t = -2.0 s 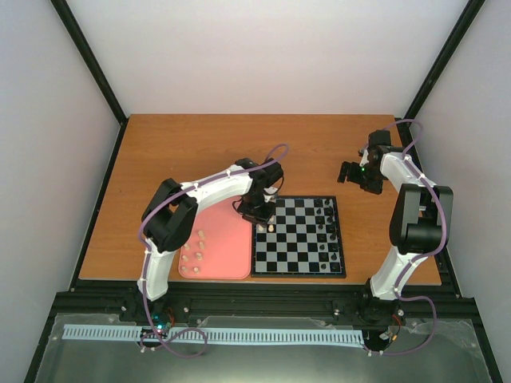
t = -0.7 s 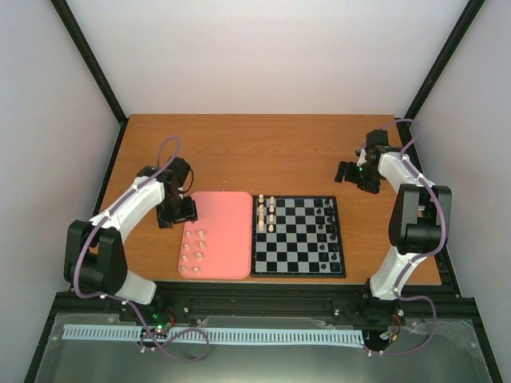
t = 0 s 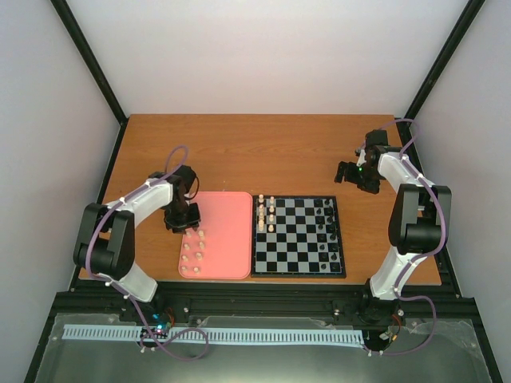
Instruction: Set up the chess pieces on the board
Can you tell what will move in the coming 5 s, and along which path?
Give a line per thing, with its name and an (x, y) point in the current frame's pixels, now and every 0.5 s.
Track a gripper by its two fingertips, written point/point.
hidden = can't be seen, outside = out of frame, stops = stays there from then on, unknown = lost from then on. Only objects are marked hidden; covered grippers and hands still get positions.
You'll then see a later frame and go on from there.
cream chess pawn: (188, 234) (188, 234) (187, 224) (257, 217) (270, 233) (271, 235) stops
robot's left gripper: (186, 232)/(196, 229) (186, 235)/(193, 233) (188, 226)/(190, 225) (256, 214)/(258, 214) (269, 234)/(271, 235) (271, 234)/(273, 235) (269, 238)/(271, 239) (270, 237)/(272, 239) (268, 233)/(277, 238) (235, 200)/(264, 211) (185, 227)/(208, 228)

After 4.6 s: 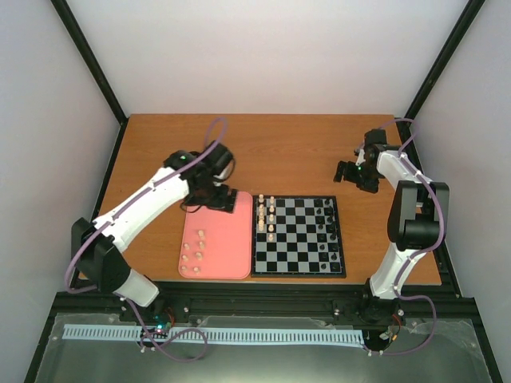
tall cream chess piece: (201, 235) (201, 235) (204, 235) (222, 235) (239, 236) (253, 237) (258, 236) stops
robot's left gripper: (202, 204)/(233, 209) (190, 228)/(209, 228) (196, 235)/(207, 235) (202, 232)/(205, 232) (245, 233)/(248, 234) (252, 236)/(254, 236) (258, 236)/(260, 236) (258, 235)/(261, 236) (259, 234)/(262, 235) (260, 234)/(263, 235) (257, 233)/(266, 236)

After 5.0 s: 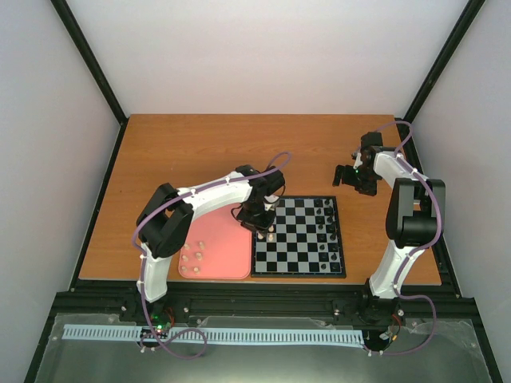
robot's left gripper: (256, 233)/(266, 236) (241, 216)/(268, 226) (181, 227)/(207, 222) (180, 244)/(194, 240) (184, 245)/(193, 241) (185, 248)/(192, 246) (187, 245)/(189, 245) (233, 227)/(235, 228) (247, 245)/(249, 246) (258, 244)/(260, 244) (260, 245)/(261, 246)

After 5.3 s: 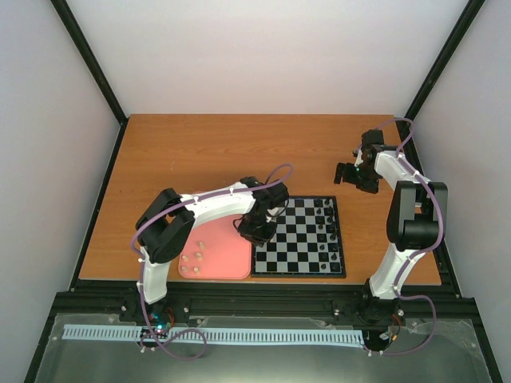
cream chess bishop: (201, 245) (201, 245) (201, 245) (201, 245) (201, 245) (201, 245) (202, 244) (221, 238) (259, 235) (269, 247) (272, 247)
robot's left gripper: (260, 246)/(262, 246) (258, 247)/(262, 248) (254, 241)/(269, 247) (229, 219)/(258, 227) (184, 246)/(207, 243) (197, 247)/(209, 245) (201, 246)/(205, 245) (213, 229)/(217, 229) (263, 243)/(267, 245) (270, 247)/(273, 249) (272, 246)/(275, 248)

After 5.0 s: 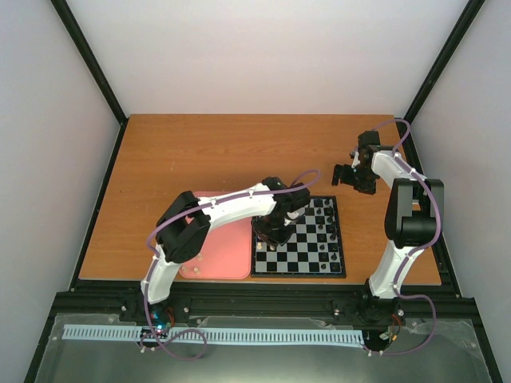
robot's left gripper: (272, 246)/(275, 248) (271, 244)/(274, 246) (270, 244)/(275, 247) (266, 240)/(278, 249) (261, 211)/(278, 221) (184, 244)/(197, 243) (178, 260)/(191, 257) (181, 261)/(190, 258) (181, 261)/(189, 258) stops

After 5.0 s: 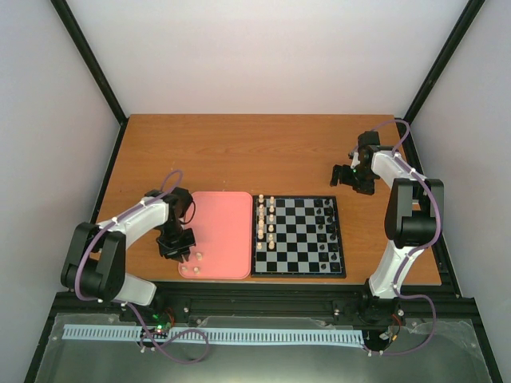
cream chess pawn: (184, 258) hidden hidden hidden hidden hidden hidden (270, 255) stops
robot's left gripper: (184, 261)/(186, 261) (195, 229)/(197, 228) (255, 244)/(257, 245) (269, 255)/(271, 256) (269, 258)/(271, 259) (269, 257)/(271, 258) (268, 257)/(270, 259) (265, 256)/(271, 261) (271, 247)/(283, 255) (208, 230)/(224, 231) (189, 257)/(204, 256)

